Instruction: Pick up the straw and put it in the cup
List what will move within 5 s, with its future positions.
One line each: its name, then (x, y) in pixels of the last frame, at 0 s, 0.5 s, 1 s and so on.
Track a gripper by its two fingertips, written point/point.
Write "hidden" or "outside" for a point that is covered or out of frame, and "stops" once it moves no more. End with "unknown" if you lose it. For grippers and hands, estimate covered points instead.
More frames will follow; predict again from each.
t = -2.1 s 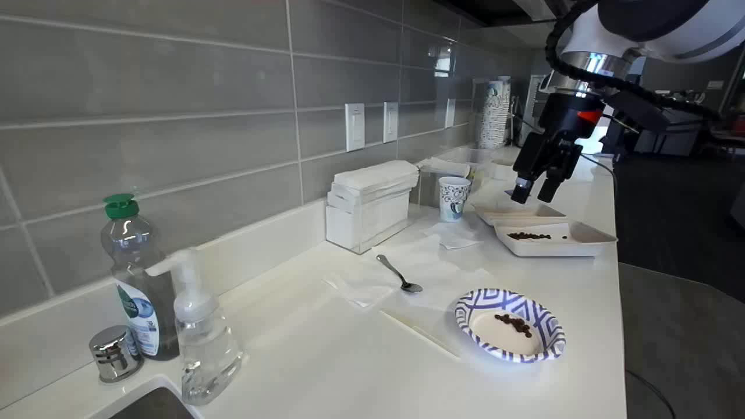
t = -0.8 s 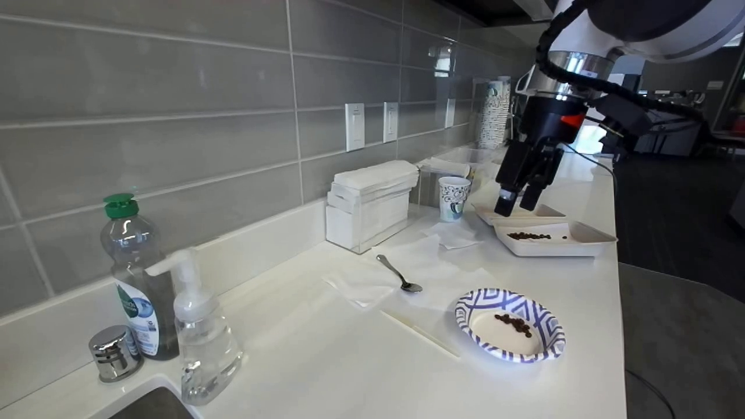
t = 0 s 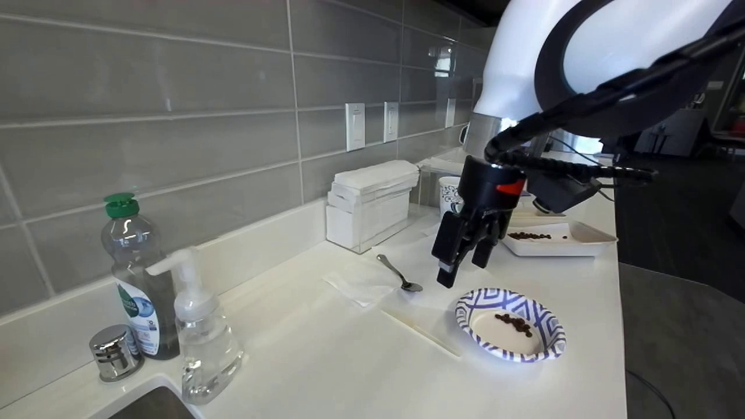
paper-wrapped straw: (420, 333) (420, 333) (420, 333) (420, 333) (420, 333) (418, 332) (414, 331) (411, 331) (421, 266) (432, 197) (449, 168)
gripper: (476, 265)/(446, 283) (475, 262)/(444, 280) (465, 288)/(439, 309) (447, 304)/(426, 324) (446, 321)/(425, 341) (446, 332)/(428, 349) (438, 335)/(434, 338) (428, 335)/(424, 339) (402, 283)/(397, 286) (433, 209)/(428, 210) (473, 159)/(469, 159)

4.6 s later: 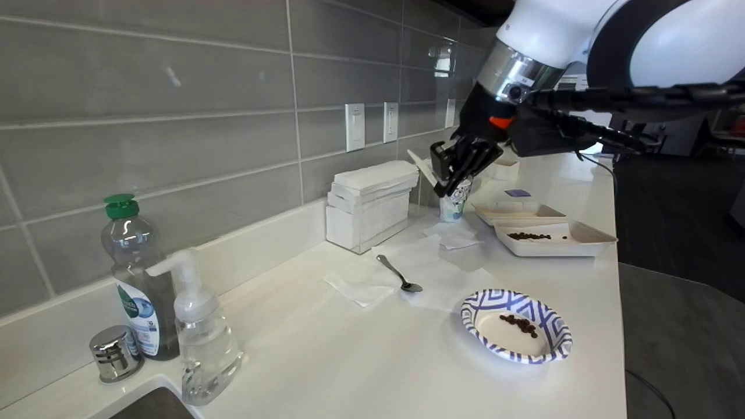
paper-wrapped straw: (434, 183) (452, 164) (470, 145) (462, 141) (454, 136) (448, 146) (447, 165) (449, 173) (449, 179) (452, 184) (455, 189)
gripper: (443, 193)/(438, 194) (475, 158)/(470, 158) (477, 155)/(472, 155) (473, 132)/(469, 132) (458, 137)/(454, 137) (450, 153)/(446, 154) (449, 172)/(445, 172) (453, 177)/(449, 177) (451, 183)/(448, 184) (456, 186)/(446, 188) (460, 173)/(434, 176)

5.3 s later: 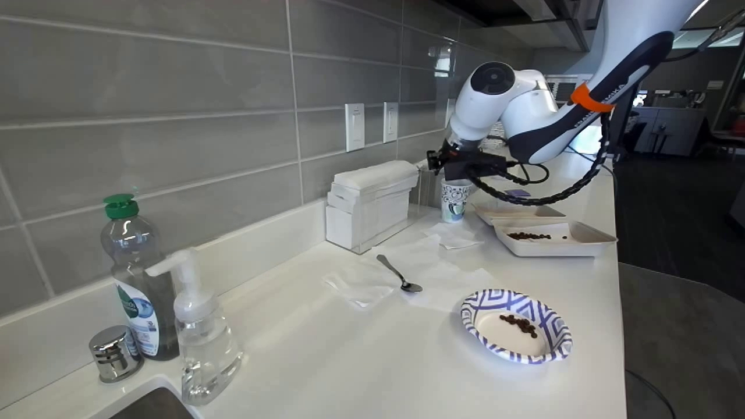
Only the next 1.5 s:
gripper: (455, 170)/(435, 172) (455, 162)/(453, 163) (489, 174)/(477, 177) (537, 161)/(501, 169)

